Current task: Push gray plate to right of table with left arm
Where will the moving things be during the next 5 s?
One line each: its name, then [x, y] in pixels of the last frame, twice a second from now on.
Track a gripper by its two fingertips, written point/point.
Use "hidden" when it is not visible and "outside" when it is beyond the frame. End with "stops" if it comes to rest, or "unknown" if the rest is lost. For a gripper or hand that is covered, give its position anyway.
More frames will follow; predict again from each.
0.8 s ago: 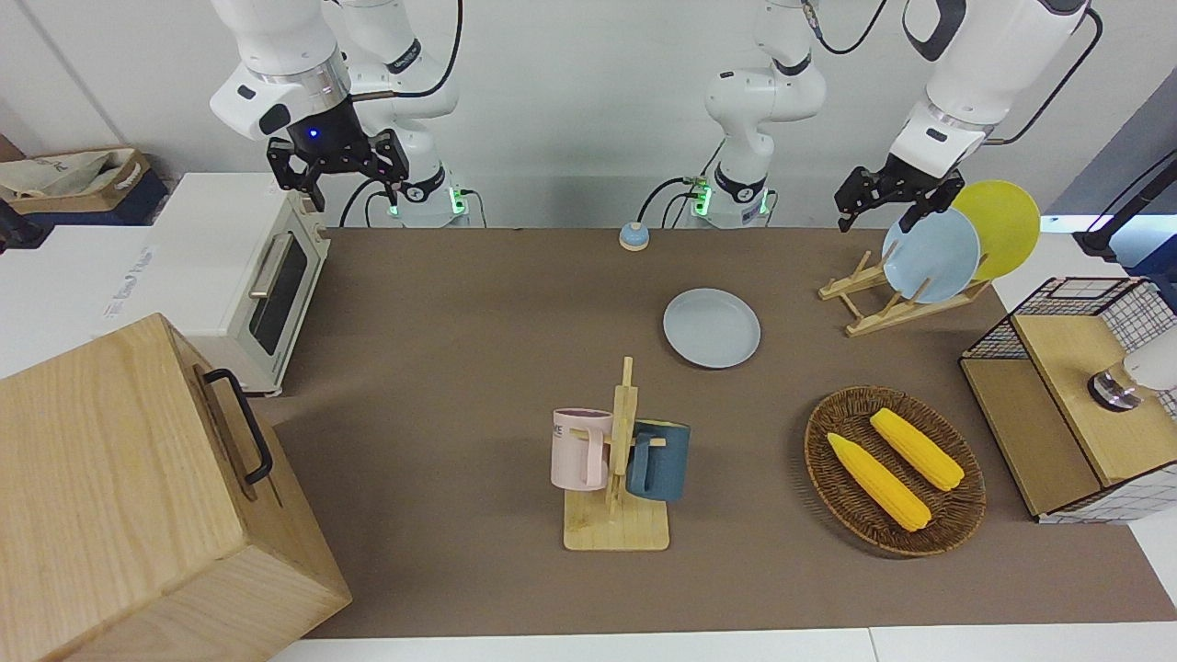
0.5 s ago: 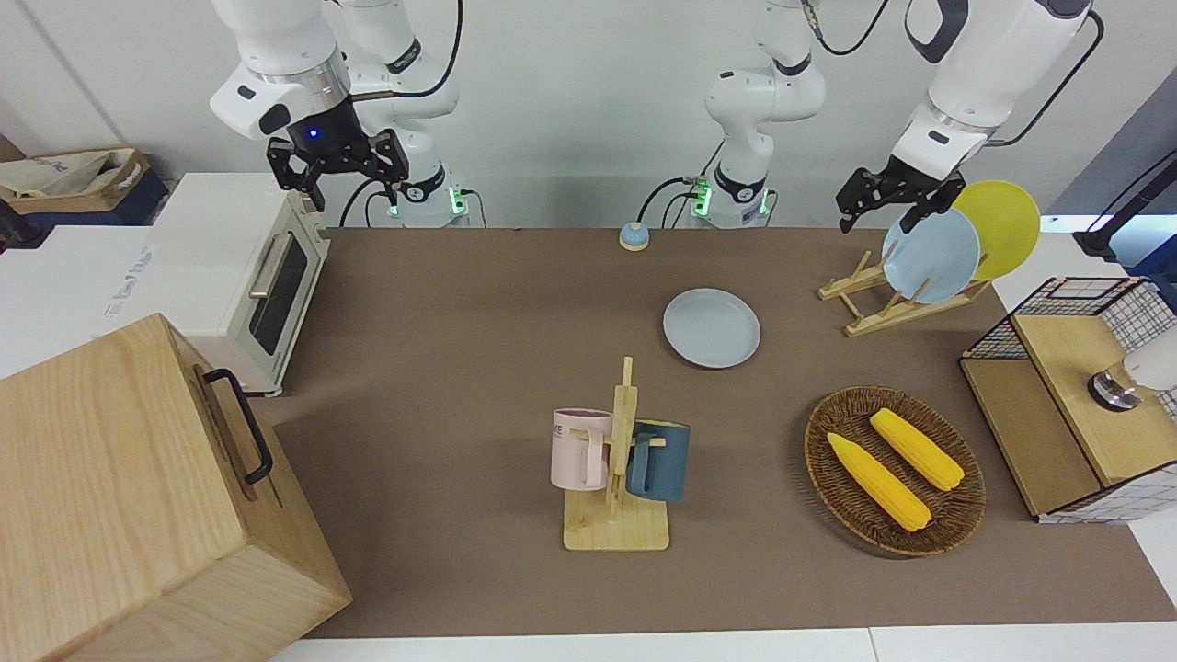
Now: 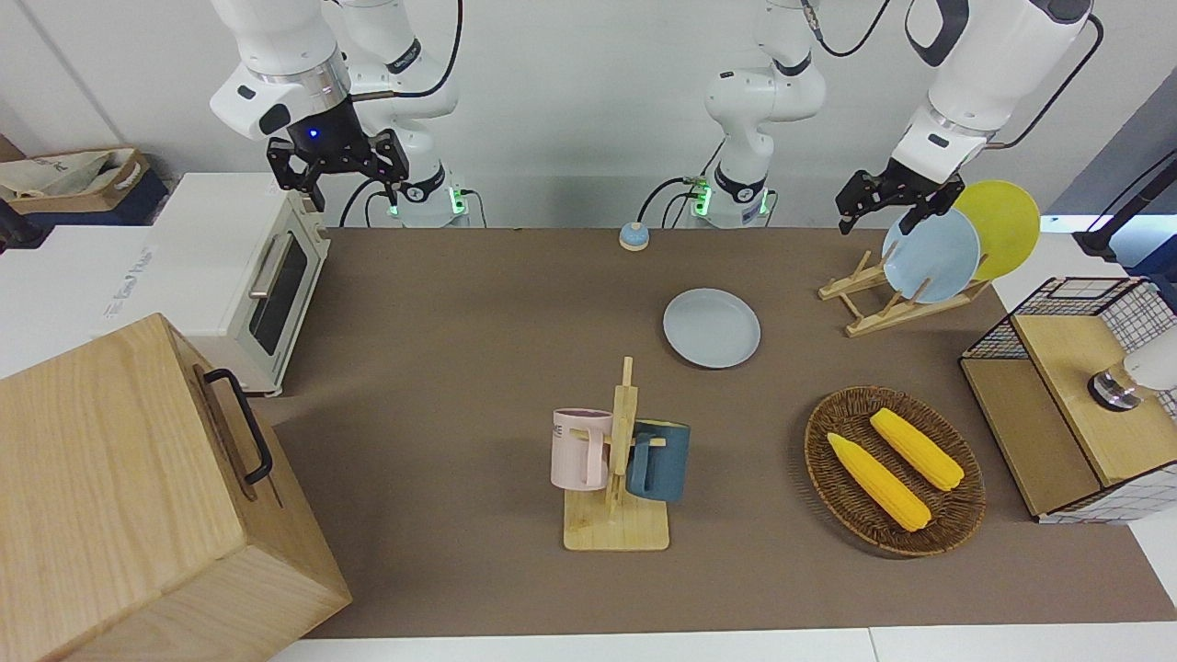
gray plate: [712, 327] [712, 327] [712, 327] [712, 327] [712, 327] [710, 327] [709, 327] [701, 329] [680, 333] [649, 337] [576, 342]
right gripper: [844, 234]/[905, 234] [832, 240]/[889, 240] [806, 254]/[859, 256] [777, 276]/[826, 277] [760, 303]/[807, 302] [753, 314]/[788, 313] [747, 325]/[769, 324] [737, 333]/[749, 331] [718, 334]/[727, 331] [688, 335]/[695, 331] [616, 336]/[622, 333]

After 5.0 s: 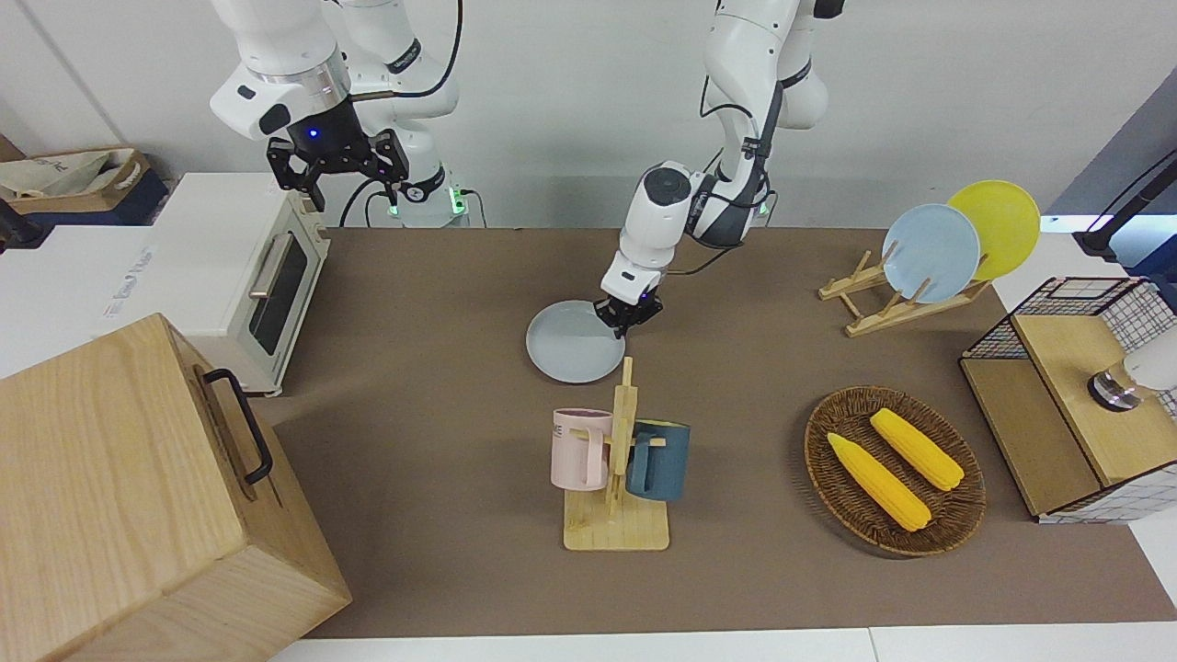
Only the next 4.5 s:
gray plate: [576, 342] [538, 342] [510, 339] [492, 337] stops
right gripper: [616, 336]/[622, 333] [579, 336]/[584, 333] [551, 335]/[556, 332] [534, 333]/[540, 330] [529, 334]/[541, 331] [549, 332]/[577, 328] [577, 328]/[624, 324] [646, 298]/[702, 296] [744, 265]/[803, 265] [809, 246]/[870, 247]

